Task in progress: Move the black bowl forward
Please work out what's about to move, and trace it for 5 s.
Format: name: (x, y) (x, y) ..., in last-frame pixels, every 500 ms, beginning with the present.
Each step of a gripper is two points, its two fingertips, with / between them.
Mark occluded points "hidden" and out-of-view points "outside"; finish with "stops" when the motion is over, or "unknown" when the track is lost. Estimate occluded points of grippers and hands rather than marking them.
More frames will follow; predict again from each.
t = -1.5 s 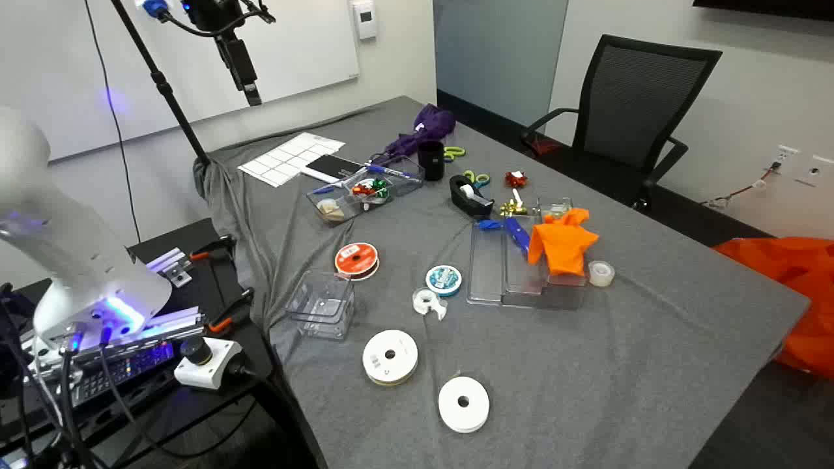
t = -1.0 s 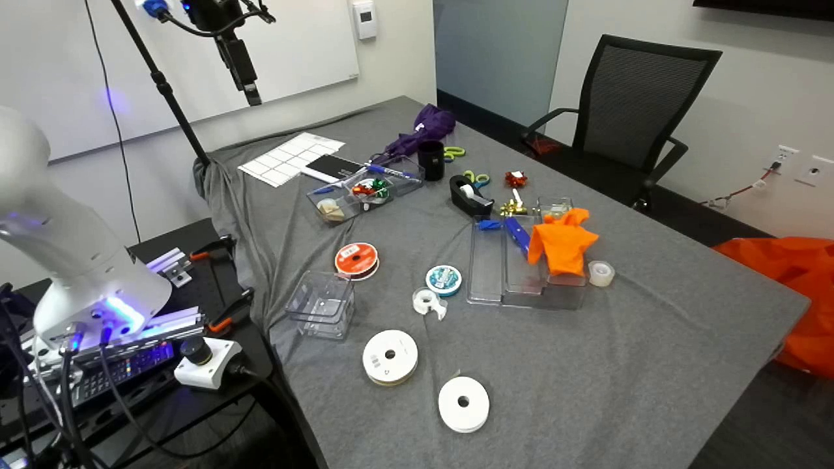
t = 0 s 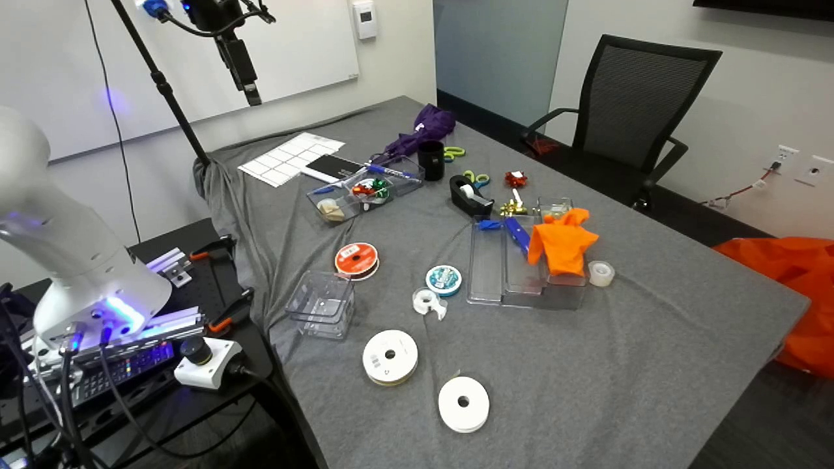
gripper: (257, 101)/(245, 88) (257, 101)/(245, 88) (257, 101)/(245, 88) (257, 101)/(245, 88) (257, 101)/(245, 88) (257, 101)/(245, 88) (257, 101)/(245, 88) (257, 101)/(245, 88) (257, 101)/(245, 88) (257, 101)/(246, 87) (293, 100)/(296, 78)

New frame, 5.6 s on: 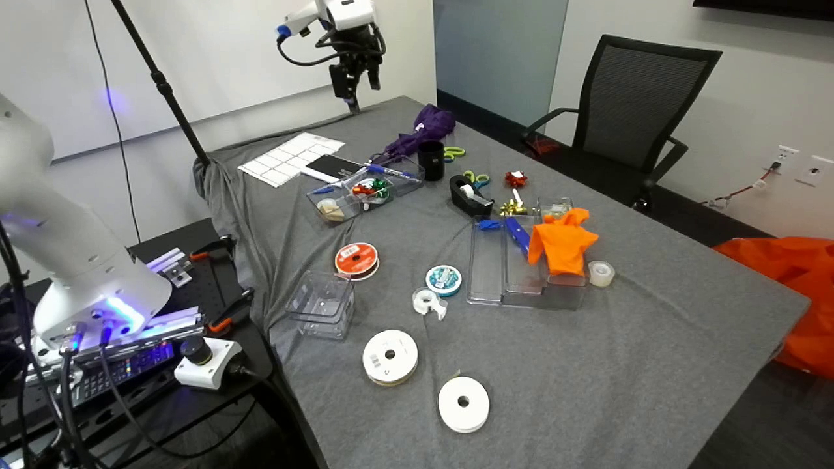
gripper: (356, 110)/(374, 89) (391, 113)/(418, 94) (391, 113)/(417, 94) (406, 122)/(435, 107) (427, 146)/(455, 135) (449, 169)/(477, 158) (460, 186)/(488, 175) (459, 187)/(486, 178) (458, 187)/(486, 178) (454, 197)/(480, 187) (458, 204)/(480, 195)

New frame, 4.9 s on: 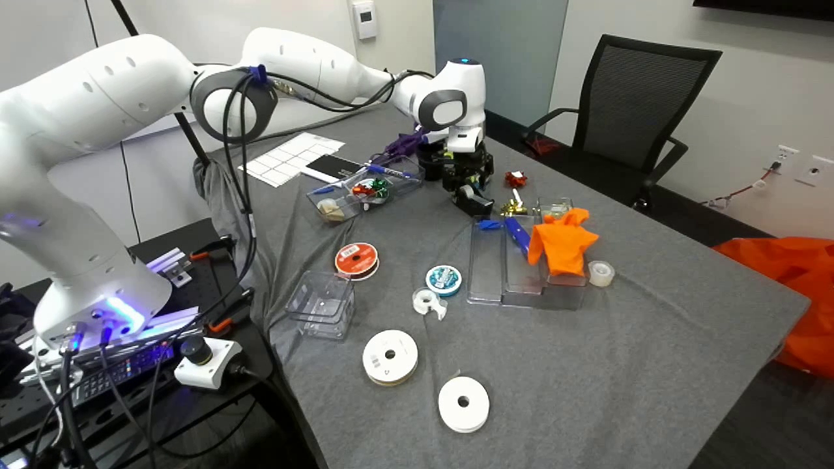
black tape dispenser: (470, 198) (470, 198) (473, 189) (475, 180) (477, 185) (480, 194) (475, 197) (466, 193) (458, 196) (436, 198) (415, 200)
gripper: (457, 201)/(482, 190) (459, 209)/(475, 202) (459, 207)/(476, 201) (465, 191)/(482, 183) (469, 188)/(484, 179) (474, 206)/(485, 194) (471, 214)/(476, 199) (462, 205)/(462, 189) (460, 210)/(460, 195) (436, 218)/(432, 205) (415, 217)/(408, 206)

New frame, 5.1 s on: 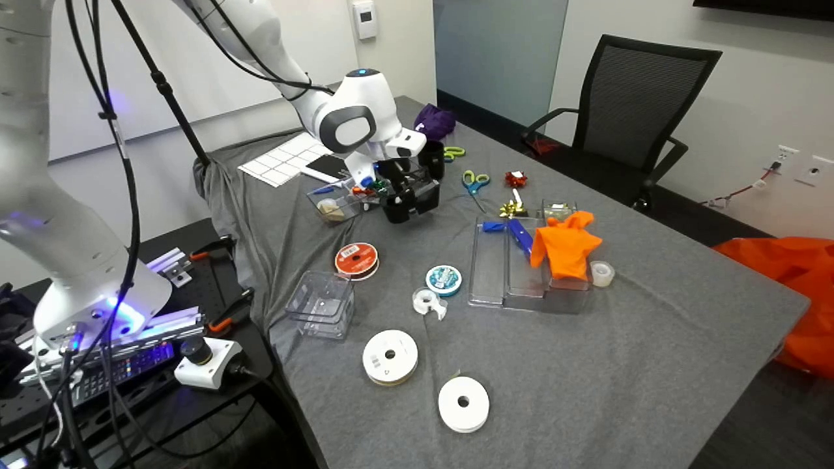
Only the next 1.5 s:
black tape dispenser: (412, 201) (397, 204) (389, 208) (387, 218)
gripper: (414, 216)/(406, 205) (401, 217)/(391, 208) (394, 222)/(382, 213) (395, 224)/(377, 212)

